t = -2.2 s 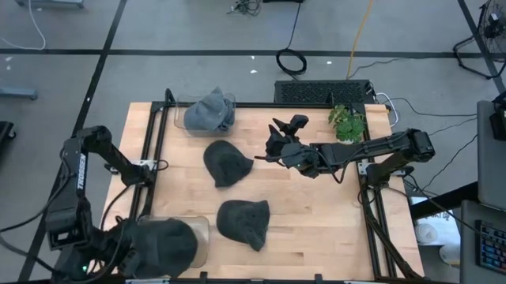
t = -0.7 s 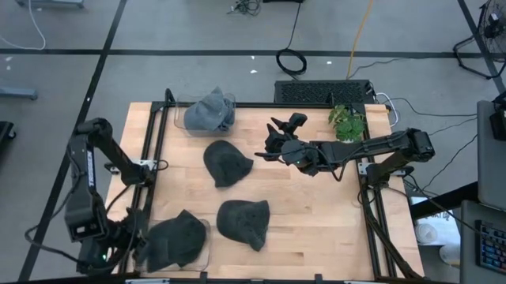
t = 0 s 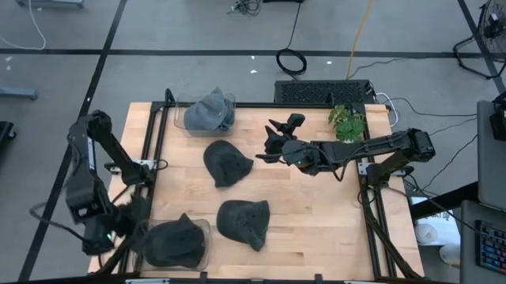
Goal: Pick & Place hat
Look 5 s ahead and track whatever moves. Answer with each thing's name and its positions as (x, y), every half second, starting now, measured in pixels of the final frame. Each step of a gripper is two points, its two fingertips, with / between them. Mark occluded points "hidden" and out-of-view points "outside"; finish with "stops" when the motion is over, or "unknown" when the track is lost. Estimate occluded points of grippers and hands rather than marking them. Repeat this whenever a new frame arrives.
robot's left gripper: (145, 235)/(151, 242) (166, 234)/(167, 236) (174, 225)/(174, 225) (184, 226)/(185, 227) (182, 220)/(182, 220) (196, 209)/(196, 210) (195, 192)/(195, 193) (190, 167)/(190, 168) stops
robot's right gripper: (267, 125)/(270, 120) (263, 126)/(266, 121) (263, 127)/(266, 122) (263, 127)/(266, 122) (263, 127)/(266, 122) (264, 130)/(267, 125) (261, 156)/(261, 150) (272, 229)/(270, 223) (274, 242)/(272, 231) (267, 238)/(263, 226) (258, 212)/(259, 203)

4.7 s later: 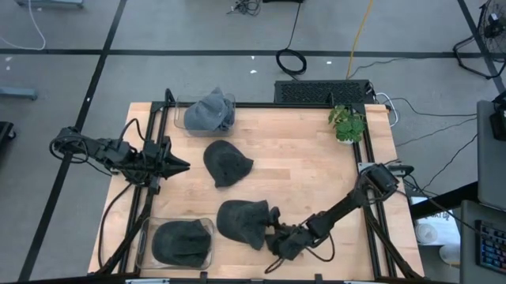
dark gray cap: (244, 223) (239, 216) (239, 215) (239, 215) (232, 208) (241, 207) (250, 205) (259, 204) (259, 199) stops
robot's left gripper: (192, 165)/(191, 168) (192, 165)/(191, 169) (192, 165)/(191, 168) (192, 165)/(191, 168) (192, 165)/(191, 168) (192, 165)/(191, 168) (191, 163)/(190, 166) (203, 182)/(202, 185) (221, 190)/(220, 193) (228, 188)/(228, 191) (228, 197)/(229, 199)
robot's right gripper: (261, 231)/(258, 220) (250, 224)/(252, 213) (257, 239)/(255, 228) (259, 233)/(257, 223) (251, 215)/(251, 208) (254, 212)/(254, 212) (267, 199)/(267, 199) (269, 194)/(269, 194) (270, 192)/(270, 192) (272, 193)/(272, 193) (275, 191)/(275, 191)

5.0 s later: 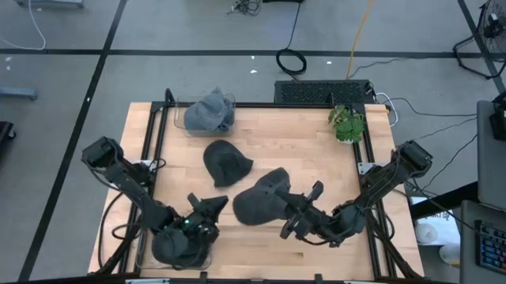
dark gray cap: (262, 198) (260, 196) (263, 190) (255, 201) (255, 203) (256, 201) (257, 207) (254, 208) (251, 214) (248, 227) (229, 231)
robot's left gripper: (228, 197)/(229, 199) (230, 189)/(234, 196) (230, 196)/(235, 205) (235, 194)/(239, 203) (234, 198)/(238, 207) (234, 198)/(238, 207) (239, 209)/(239, 210) (231, 202)/(232, 202) (218, 196)/(218, 196) (234, 216)/(234, 217) (209, 212)/(209, 212)
robot's right gripper: (275, 191)/(275, 191) (276, 185)/(276, 185) (276, 182)/(276, 182) (268, 192)/(269, 192) (269, 190)/(269, 190) (269, 190)/(269, 190) (269, 191)/(269, 191) (271, 189)/(274, 186) (282, 194)/(298, 177) stops

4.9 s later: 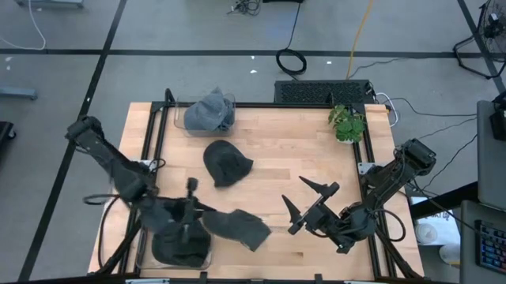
dark gray cap: (182, 242) (182, 242) (180, 242) (178, 242) (176, 242) (180, 237) (181, 235) stops
dark gray cap: (236, 228) (198, 244) (192, 241) (186, 239) (179, 236) (186, 240) (186, 240) (184, 234) (185, 225) (184, 219) (185, 219)
clear plastic bin: (175, 244) (175, 244) (174, 243) (173, 242) (172, 241) (176, 236) (177, 234) stops
robot's left gripper: (217, 212)/(217, 213) (182, 226)/(182, 226) (167, 228)/(167, 228) (157, 230)/(157, 230) (157, 223)/(157, 224) (168, 224)/(167, 224) (174, 222)/(174, 223) (172, 217)/(172, 217) (173, 203)/(171, 206) (166, 202)/(161, 212) (157, 212)/(157, 227)
robot's right gripper: (283, 194)/(300, 177) (283, 193)/(299, 177) (282, 188)/(298, 172) (281, 187)/(298, 171) (281, 187)/(298, 171) (281, 185)/(297, 170) (279, 178)/(296, 163) (276, 163)/(295, 151) stops

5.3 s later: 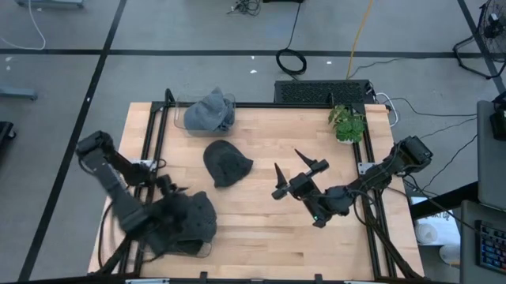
dark gray cap: (178, 233) (176, 238) (175, 243) (175, 244) (175, 244) hidden hidden hidden hidden hidden hidden
dark gray cap: (185, 219) (183, 227) (181, 236) (179, 239) (177, 240) (176, 244) stops
clear plastic bin: (176, 230) (174, 236) (172, 242) stops
robot's left gripper: (186, 188)/(190, 200) (205, 214)/(205, 215) (196, 233)/(196, 233) (182, 226)/(182, 226) (187, 199)/(187, 199) (192, 221)/(192, 221) (190, 235)/(190, 235) (191, 227)/(191, 228) (187, 231)/(187, 231) (161, 238)/(161, 238) (168, 238)/(168, 238)
robot's right gripper: (276, 162)/(295, 150) (278, 169)/(294, 156) (281, 169)/(298, 156) stops

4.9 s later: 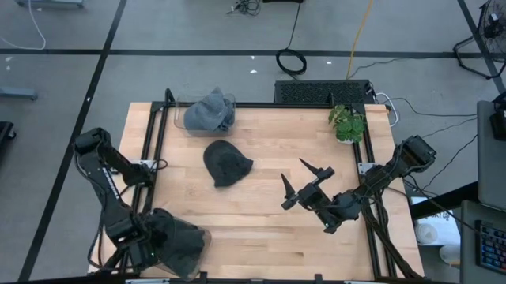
dark gray cap: (227, 163) (227, 163) (227, 163) (227, 163) (227, 163) (227, 163) (227, 163) (226, 163) (221, 162) (228, 158) (244, 151)
robot's left gripper: (165, 239)/(165, 239) (173, 238)/(173, 238) (187, 229)/(187, 229) (207, 193)/(207, 194) (207, 209)/(207, 210) (202, 180)/(201, 182) (204, 168)/(204, 169) stops
robot's right gripper: (282, 173)/(299, 159) (282, 172)/(299, 158) (282, 172)/(299, 158) (279, 175)/(296, 160) (254, 186)/(261, 167) (252, 178)/(259, 163) (250, 174)/(259, 164) (237, 177)/(244, 168) (231, 177)/(234, 161) (239, 163)/(243, 146) (252, 137)/(263, 125)

